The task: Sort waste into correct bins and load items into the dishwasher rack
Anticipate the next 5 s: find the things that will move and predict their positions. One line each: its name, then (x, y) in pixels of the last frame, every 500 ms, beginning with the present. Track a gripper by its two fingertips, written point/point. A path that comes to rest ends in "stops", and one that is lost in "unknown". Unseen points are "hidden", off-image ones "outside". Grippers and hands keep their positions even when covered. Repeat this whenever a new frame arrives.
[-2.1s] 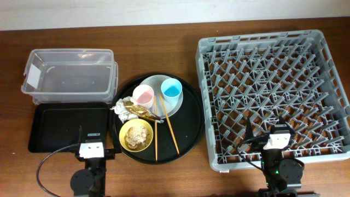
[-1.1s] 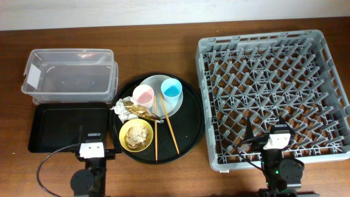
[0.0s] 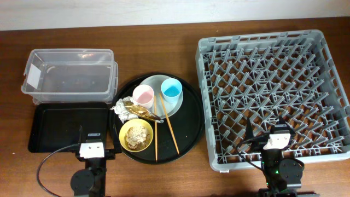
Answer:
gold foil wrapper: (143, 112) (143, 112) (143, 112) (144, 112) (145, 113) (143, 112) (99, 95) (80, 89) stops
crumpled white napkin: (125, 109) (125, 109) (125, 109) (126, 109) (126, 108) (126, 107) (128, 108) (129, 108) (129, 108) (128, 105) (124, 99)
left gripper: (80, 126)/(113, 126) (108, 119)/(119, 136) (134, 110)/(134, 132) (143, 108)/(142, 126) (146, 110)/(144, 122) (147, 110)/(144, 117) (105, 92)/(101, 98) (103, 93)/(100, 104) (125, 103)/(123, 119) (130, 99)/(127, 109) (124, 95)/(122, 102)

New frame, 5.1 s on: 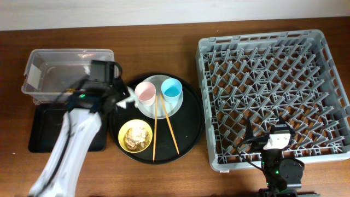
crumpled white napkin: (124, 99) (94, 76) (93, 78) stops
yellow bowl: (136, 135) (136, 135) (136, 135) (136, 135) (135, 129) (76, 117) (67, 111) (78, 111) (124, 122) (137, 130) (139, 130)
rice and food scraps: (137, 137) (137, 137) hidden hidden hidden (74, 125) (66, 132) (70, 129) stops
left gripper: (124, 94)/(121, 101) (104, 86)/(104, 93) (124, 113)/(129, 117) (143, 139)/(154, 142) (145, 132)/(151, 134) (77, 106)/(80, 109) (57, 105)/(60, 108) (69, 107)/(72, 110) (130, 125)/(135, 126) (148, 130)/(155, 133) (98, 88)/(106, 102)

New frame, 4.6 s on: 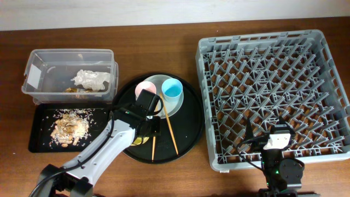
wooden chopstick: (169, 124) (169, 125) (169, 125) (169, 125) (169, 125) (169, 125) (169, 125) (177, 118) (199, 99) (218, 96) (217, 103)
left gripper: (148, 130)/(157, 133) (85, 78)/(93, 94) (44, 86)/(57, 101) stops
right gripper: (248, 118)/(281, 117) (248, 118)/(281, 117) (248, 118)/(281, 117) (212, 124)/(235, 121) (175, 130)/(189, 126) (172, 132)/(183, 128) (168, 133)/(178, 130) (175, 128)/(183, 126) (196, 113)/(202, 112) (216, 104)/(221, 103) (214, 108)/(222, 107)

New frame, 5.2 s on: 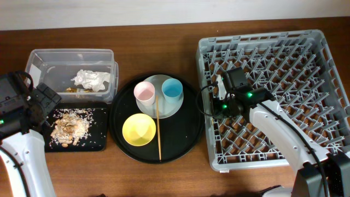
wooden chopstick: (159, 128) (159, 128) (159, 128) (159, 128) (159, 127) (171, 119) (212, 104) (218, 105) stops
blue cup: (172, 90) (172, 90) (172, 90) (172, 90) (172, 90) (172, 90) (172, 90) (172, 90) (172, 90) hidden (188, 46)
right gripper: (214, 109)/(223, 108) (204, 112)/(214, 111) (154, 144)/(164, 142) (154, 143)/(164, 142) (157, 143)/(162, 142) (171, 137)/(176, 136) (210, 118)/(216, 116) (205, 104)/(214, 102) (179, 82)/(195, 78) (167, 102)/(175, 97) (190, 53)/(196, 48)

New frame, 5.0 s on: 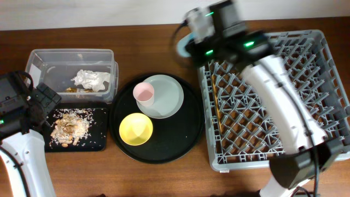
blue cup: (188, 46) (200, 60) (198, 58) (214, 66) stops
pink cup: (144, 94) (144, 94) (144, 94) (144, 94) (144, 94) (144, 94) (144, 94) hidden hidden (200, 87) (219, 91)
right gripper: (190, 53)/(196, 48) (206, 61)/(207, 57) (203, 64)/(205, 60) (215, 80)/(219, 75) (213, 91)/(220, 88) (210, 102)/(222, 101) (182, 73)/(195, 69) (130, 104)/(139, 97) (133, 102)/(139, 97) (199, 84)/(203, 86) (226, 97)/(226, 92)

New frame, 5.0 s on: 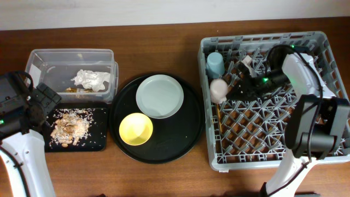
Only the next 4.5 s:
yellow bowl: (136, 129) (136, 129) (136, 129) (136, 129) (136, 130) (137, 131) (144, 132) (166, 130) (200, 125) (227, 121)
right gripper: (226, 97)/(226, 92) (212, 89)/(217, 83) (154, 111)/(163, 103) (127, 138)/(137, 129) (120, 145)/(129, 138) (125, 144)/(131, 138) (130, 144)/(135, 139) (159, 137)/(163, 133) (204, 126)/(206, 122) (240, 117)/(241, 113)

